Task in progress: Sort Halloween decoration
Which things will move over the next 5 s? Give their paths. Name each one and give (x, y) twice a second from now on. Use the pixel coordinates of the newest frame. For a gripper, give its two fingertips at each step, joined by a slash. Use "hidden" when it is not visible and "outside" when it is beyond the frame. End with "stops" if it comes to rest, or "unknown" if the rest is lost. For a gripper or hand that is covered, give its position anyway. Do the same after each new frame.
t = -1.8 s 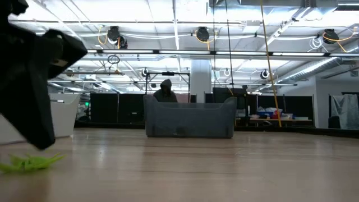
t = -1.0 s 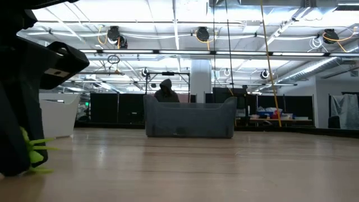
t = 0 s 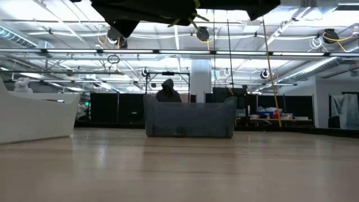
green toy spider: (190, 12) (191, 12) (229, 17) (267, 21) hidden hidden hidden hidden hidden hidden hidden
robot's left gripper: (188, 14)/(188, 14) (194, 14)/(194, 14) (198, 15)/(198, 14) (182, 30)/outside (50, 58)/outside outside outside outside outside outside outside
robot's right gripper: outside/(195, 5) outside/(190, 6) (193, 5)/(193, 5) (221, 29)/(221, 29) outside outside outside outside outside outside outside

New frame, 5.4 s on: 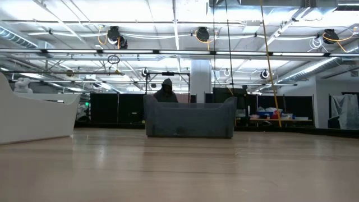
green toy spider: hidden hidden hidden (52, 155) (52, 155) (48, 156) (42, 159) hidden hidden hidden hidden
robot's left gripper: outside outside (72, 135)/(25, 159) (78, 93)/(50, 94) (61, 134)/(28, 146) (45, 155)/(28, 161) (49, 156)/(49, 157) (131, 65)/(131, 65) (172, 0)/(172, 0) outside outside
robot's right gripper: outside outside outside outside outside outside outside outside outside/(206, 11) outside outside

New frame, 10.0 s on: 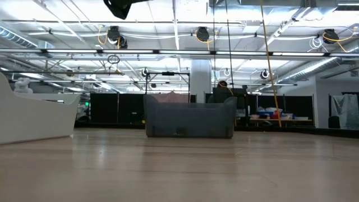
robot's left gripper: outside outside outside (203, 4)/outside outside outside (336, 80)/outside (331, 126)/outside (348, 133)/outside (354, 141)/outside (334, 150)/outside

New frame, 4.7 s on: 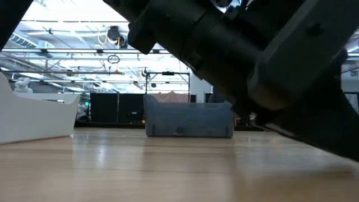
robot's left gripper: (350, 154)/outside (340, 98)/outside (346, 39)/outside (346, 36)/outside (348, 34)/outside (351, 30)/outside (347, 29)/outside (271, 63)/(295, 65) (272, 61)/(296, 62) (295, 26)/(329, 15) (300, 19)/(338, 6)

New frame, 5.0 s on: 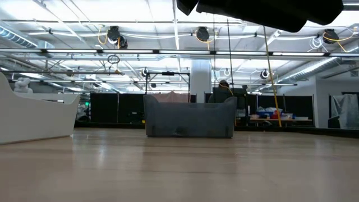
robot's left gripper: (300, 19)/(338, 6) (301, 17)/(340, 2) (299, 18)/(337, 3) (303, 8)/outside (305, 2)/outside outside outside outside outside outside outside

